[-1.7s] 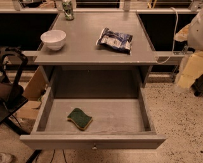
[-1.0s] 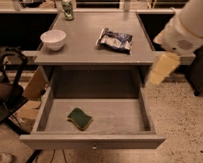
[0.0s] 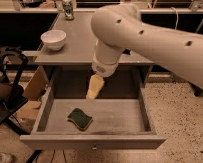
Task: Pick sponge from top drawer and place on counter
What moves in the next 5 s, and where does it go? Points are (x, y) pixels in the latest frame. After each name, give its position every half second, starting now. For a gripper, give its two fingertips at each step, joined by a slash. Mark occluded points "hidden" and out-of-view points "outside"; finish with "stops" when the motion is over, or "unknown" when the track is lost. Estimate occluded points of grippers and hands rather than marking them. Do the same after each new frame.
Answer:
green and yellow sponge: (80, 119) (80, 119) (80, 119) (80, 119) (80, 119) (80, 119) (80, 119) (80, 119) (80, 119) (80, 117) (80, 109)
robot gripper: (89, 99)/(105, 67) (82, 105)/(102, 74) (76, 111)/(99, 81) (68, 114)/(95, 88) (66, 115)/(94, 93) (65, 118)/(95, 98) (64, 125)/(94, 104) (64, 130)/(92, 109) (67, 128)/(90, 111) (70, 123)/(87, 109) (72, 114)/(85, 103)

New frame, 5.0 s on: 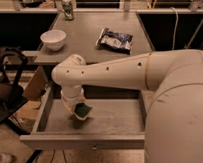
green and yellow sponge: (80, 109) (77, 90) (74, 71) (73, 56) (73, 51) (76, 42) (85, 29) (90, 22) (83, 19) (77, 22) (76, 22)
robot gripper: (72, 114)/(85, 103) (69, 95)/(81, 83) (65, 76)/(78, 64) (62, 62)/(76, 49) (63, 56)/(77, 43) (66, 47)/(80, 34) (76, 32)/(90, 23) (82, 22)/(94, 17) (76, 18)/(87, 15) (70, 20)/(82, 16) (69, 21)/(80, 17)

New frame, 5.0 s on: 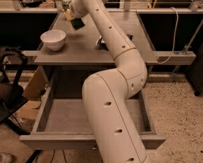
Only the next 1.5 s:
green and yellow sponge: (76, 22) (74, 23) (73, 25) (72, 28)
robot gripper: (69, 21)/(80, 17) (65, 21)/(81, 16) (61, 21)/(84, 15) (56, 21)/(88, 14)

